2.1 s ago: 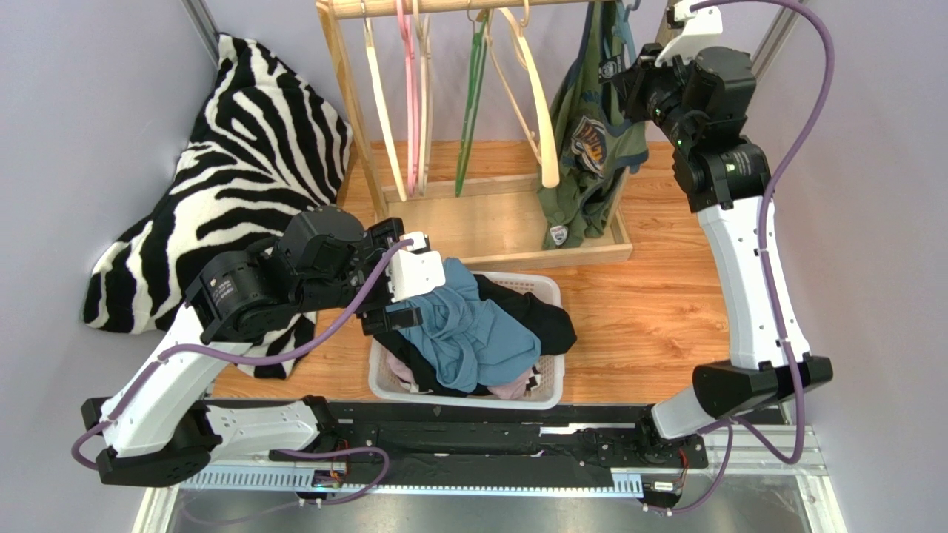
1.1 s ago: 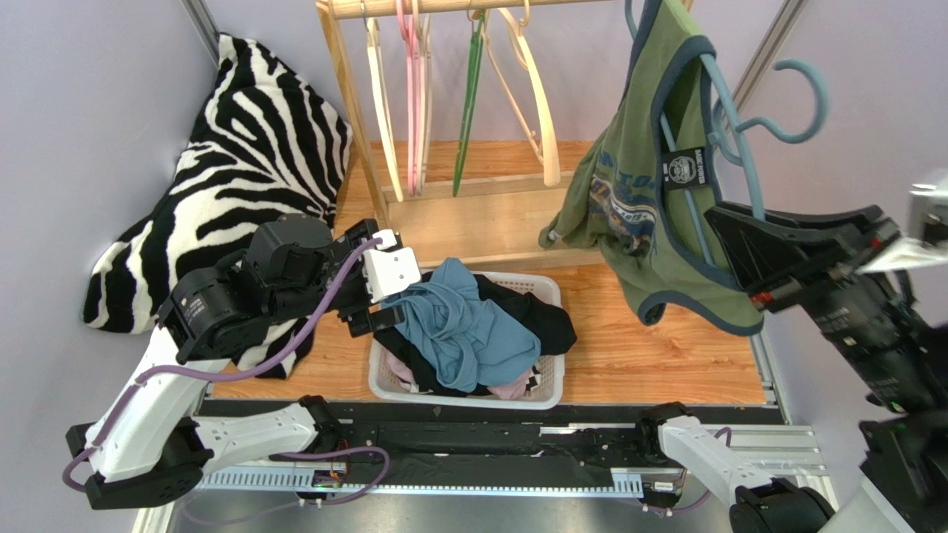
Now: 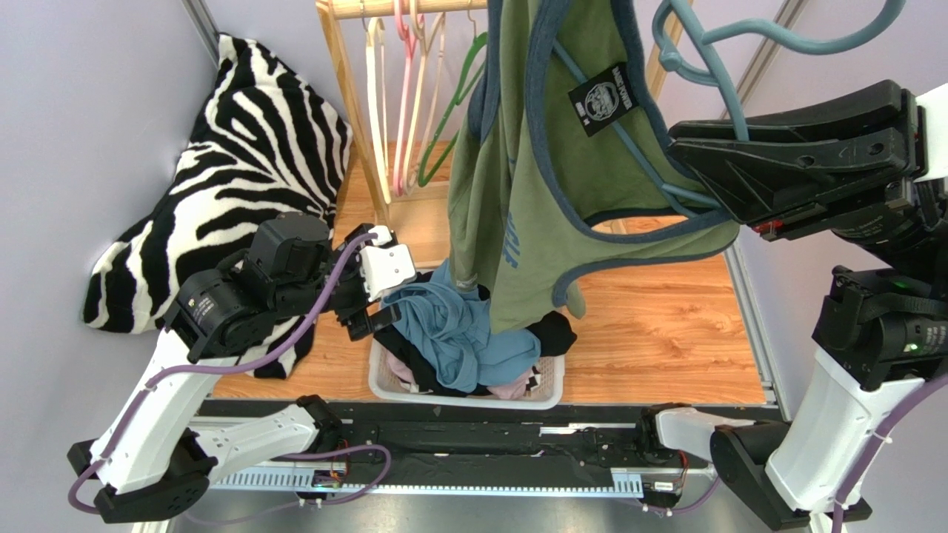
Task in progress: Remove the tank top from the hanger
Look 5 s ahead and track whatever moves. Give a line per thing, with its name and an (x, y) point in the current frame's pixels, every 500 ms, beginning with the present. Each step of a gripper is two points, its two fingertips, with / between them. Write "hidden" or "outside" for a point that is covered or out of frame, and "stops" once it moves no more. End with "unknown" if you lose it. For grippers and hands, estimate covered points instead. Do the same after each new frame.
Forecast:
green tank top: (570, 155) (512, 221) (482, 283) (481, 310) (477, 334) (477, 337) (477, 338) (473, 329) (469, 321) stops
blue plastic hanger: (678, 59) (527, 125) (478, 180) (474, 247) (457, 280) (447, 287) (443, 289) (448, 277) (444, 268) stops
robot's left gripper: (383, 265)/(399, 313) (390, 263)/(405, 310) (357, 294)/(371, 346) (348, 240)/(370, 298) (382, 253)/(392, 318) (400, 282)/(402, 310) (407, 294)/(407, 296) (405, 281)/(405, 281) (395, 273)/(395, 273) stops
robot's right gripper: (675, 131)/(677, 123) (604, 180)/(604, 173) (523, 216)/(525, 212) (521, 265)/(522, 259) (491, 293)/(491, 288) (475, 302)/(475, 297) (474, 303)/(474, 298) (481, 280)/(495, 230) (545, 293)/(582, 248) (523, 285)/(536, 271) (564, 277)/(564, 277)

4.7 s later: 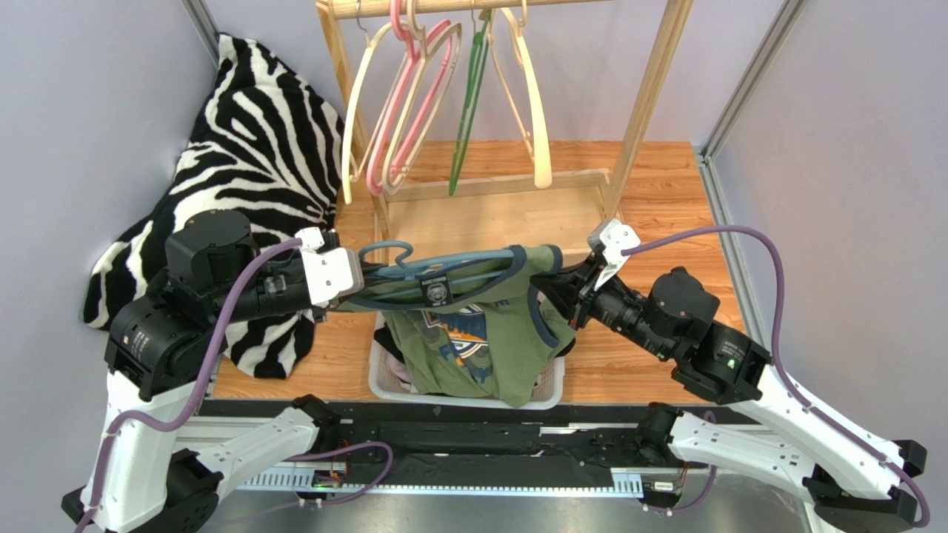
green tank top: (465, 320) (474, 318) (475, 319) (469, 330) (462, 345) (459, 351) (460, 350) (464, 346) (467, 346) (467, 347) (471, 341)
blue plastic hanger: (436, 268) (440, 267) (447, 266) (450, 281) (451, 300) (452, 306) (461, 301) (520, 265) (629, 170) (675, 133) (682, 138)
robot's left gripper: (390, 274)/(390, 274) (390, 275)/(390, 275) (380, 276)/(380, 276) (393, 271)/(393, 271) (413, 301)/(413, 301) (411, 304)/(411, 304) (413, 294)/(413, 302) (353, 218)/(383, 275) (404, 297)/(418, 340) (426, 313)/(432, 351) (438, 304)/(438, 304)
robot's right gripper: (532, 279)/(532, 278) (589, 263)/(589, 263) (586, 254)/(586, 254) (571, 296)/(605, 262) (528, 287)/(540, 242) (525, 317)/(526, 287) (529, 312)/(529, 309) (621, 312)/(623, 308) (701, 262)/(704, 259) (721, 219)/(724, 217) (729, 221)/(733, 219)

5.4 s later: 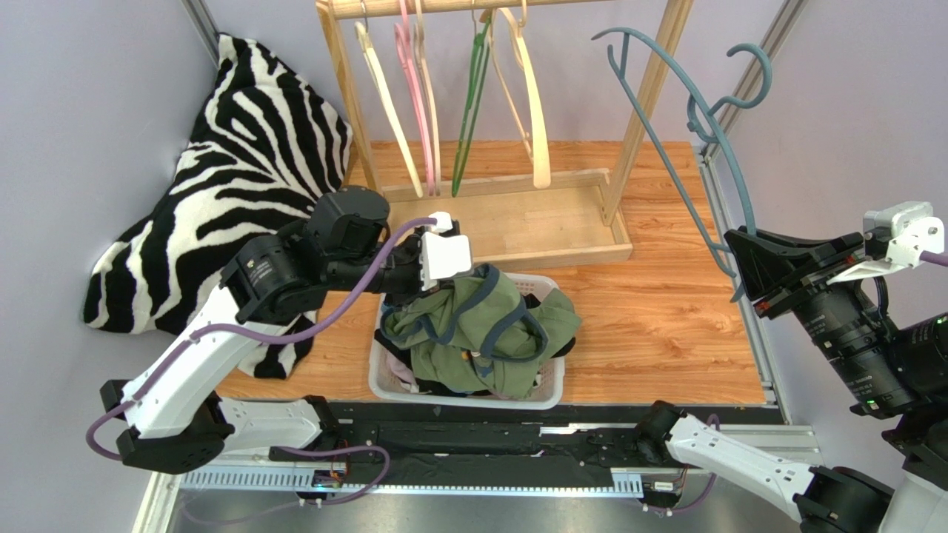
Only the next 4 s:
blue plastic hanger: (690, 148) (676, 155) (643, 163) (629, 170) (622, 156) (632, 90) (607, 75) (594, 72) (596, 76)
robot's left gripper: (457, 283)/(457, 283) (440, 340)/(440, 340) (427, 347)/(427, 347) (429, 350)/(429, 351) (407, 317)/(413, 360) (367, 257)/(385, 301) (315, 221)/(349, 262) (307, 209)/(345, 245) (291, 210)/(340, 243)
robot's right gripper: (729, 229)/(733, 228) (712, 230)/(716, 229) (683, 226)/(687, 225) (665, 231)/(668, 230) (645, 214)/(649, 213) (651, 132)/(655, 132) (629, 96)/(632, 95) (611, 113)/(614, 113) (596, 150)/(649, 147)

